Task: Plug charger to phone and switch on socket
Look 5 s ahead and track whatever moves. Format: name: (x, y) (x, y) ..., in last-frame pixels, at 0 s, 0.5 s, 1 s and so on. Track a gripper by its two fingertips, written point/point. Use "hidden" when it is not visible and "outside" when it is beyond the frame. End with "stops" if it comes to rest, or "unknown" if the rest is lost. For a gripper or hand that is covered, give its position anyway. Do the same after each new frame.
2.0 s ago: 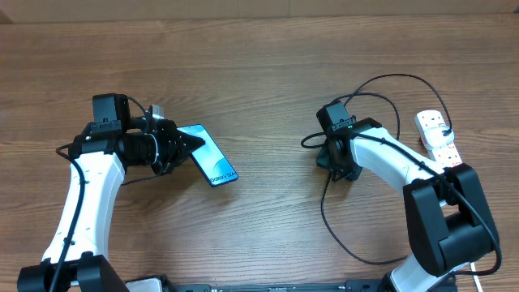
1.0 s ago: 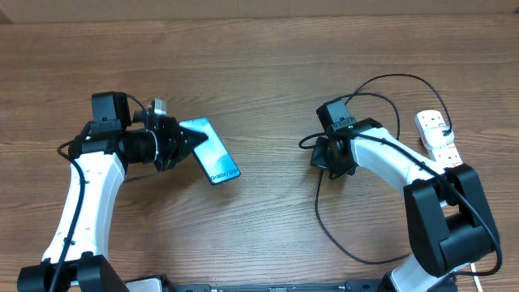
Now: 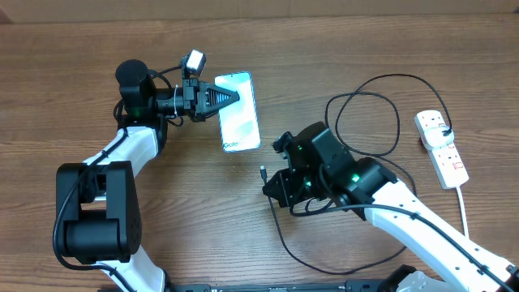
blue-screen Galaxy smartphone: (238, 111) (242, 112) (245, 114) stops
robot's left gripper: (236, 99)/(236, 99) (240, 100)/(240, 100) (242, 101)/(242, 101) (244, 102)/(244, 102) (243, 101)/(243, 101) (244, 105)/(244, 105) stops
robot's right gripper: (267, 190)/(267, 190) (265, 184)/(265, 184) (257, 186)/(258, 186) (265, 185)/(266, 185) (267, 184)/(267, 184) (271, 186)/(271, 186) (261, 186)/(261, 186) (263, 180)/(263, 180) (263, 178)/(263, 178) (259, 174)/(259, 174) (260, 171)/(260, 171)

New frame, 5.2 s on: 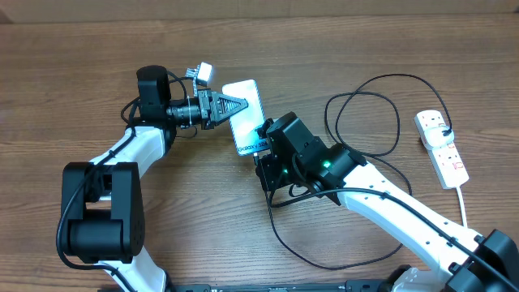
blue-screen Galaxy smartphone: (247, 117) (242, 116) (233, 113) (230, 111) (232, 112) (234, 112) (235, 112) (235, 109) (234, 106) (235, 105) (242, 111)
robot's left gripper: (244, 105)/(244, 105) (243, 104)/(243, 104) (230, 102)/(230, 102) (226, 99)/(226, 99) (231, 102)/(231, 102) (232, 100)/(232, 100) (233, 101)/(233, 101) (235, 100)/(235, 100) (235, 98)/(235, 98) (241, 104)/(241, 104) (244, 106)/(244, 106)
robot's right gripper: (261, 170)/(261, 170) (259, 169)/(259, 169) (251, 161)/(251, 161) (246, 157)/(246, 157) (245, 155)/(252, 153) (246, 175)/(263, 169) (251, 163)/(253, 162) (250, 160)/(250, 160) (245, 156)/(246, 156) (241, 155)/(254, 151) (241, 168)/(280, 156)

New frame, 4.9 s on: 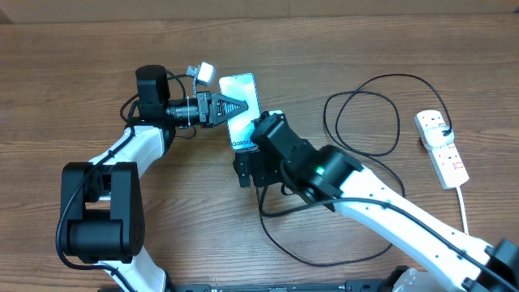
blue-screen Galaxy smartphone: (242, 111) (242, 110) (240, 108) (236, 104) (241, 108) (244, 122) (249, 157) (247, 166) (245, 166) (242, 164) (241, 164)
robot's left gripper: (244, 106)/(244, 106) (244, 106)/(244, 106) (242, 104)/(242, 104) (238, 100)/(238, 100) (246, 105)/(246, 105) (249, 121)/(249, 121) (245, 151)/(245, 151) (246, 164)/(248, 163) (244, 164)/(254, 159) (235, 162)/(254, 155) (236, 163)/(254, 161)
robot's right gripper: (240, 167)/(278, 156) (246, 166)/(269, 159) (250, 160)/(251, 160) (245, 155)/(245, 155) (240, 156)/(258, 150) (269, 171)/(311, 156) (280, 172)/(324, 158) (277, 170)/(321, 159) (272, 163)/(315, 153) (263, 156)/(306, 147) (263, 156)/(306, 147)

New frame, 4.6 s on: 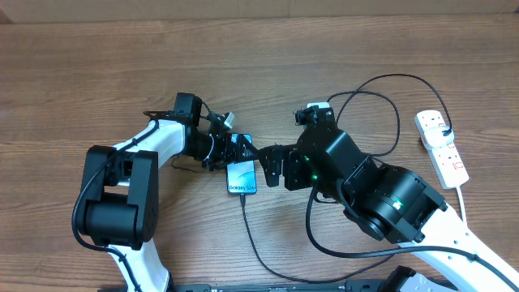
blue-screen Galaxy smartphone: (241, 164) (241, 164) (241, 164) (240, 162) (241, 160) (242, 158) (243, 159) (242, 159) (242, 155) (242, 152) (242, 149)
robot's left gripper: (235, 162)/(254, 155) (236, 163)/(254, 161) (232, 164)/(254, 156) (232, 160)/(255, 151) (234, 156)/(256, 157) (234, 157)/(257, 150) (233, 160)/(257, 147) (230, 158)/(256, 146) (223, 147)/(250, 139) (222, 145)/(250, 138) (197, 144)/(228, 135)

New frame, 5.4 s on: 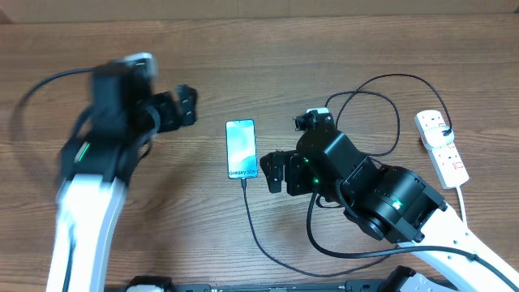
robot's left gripper: (143, 104)/(187, 94) (96, 200)/(152, 193) (94, 209)/(150, 201) (97, 222)/(152, 212) (102, 240)/(156, 229) stops
robot's right gripper: (265, 164)/(308, 155) (270, 160)/(313, 154) (356, 164)/(371, 171) (448, 151)/(448, 151) (465, 142)/(465, 142) (456, 147)/(456, 147) (457, 146)/(457, 146) (455, 147)/(455, 147) (454, 147)/(454, 147) (455, 148)/(455, 148) (467, 133)/(467, 133)

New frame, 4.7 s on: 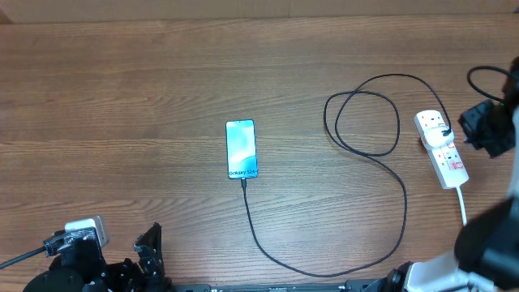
robot's right gripper: (471, 142)/(471, 142) (461, 132)/(461, 133) (435, 141)/(475, 171) (430, 149)/(470, 179) (399, 144)/(440, 157) (375, 164)/(417, 156) (382, 160)/(425, 152) (383, 159)/(424, 154) (383, 161)/(422, 165) stops

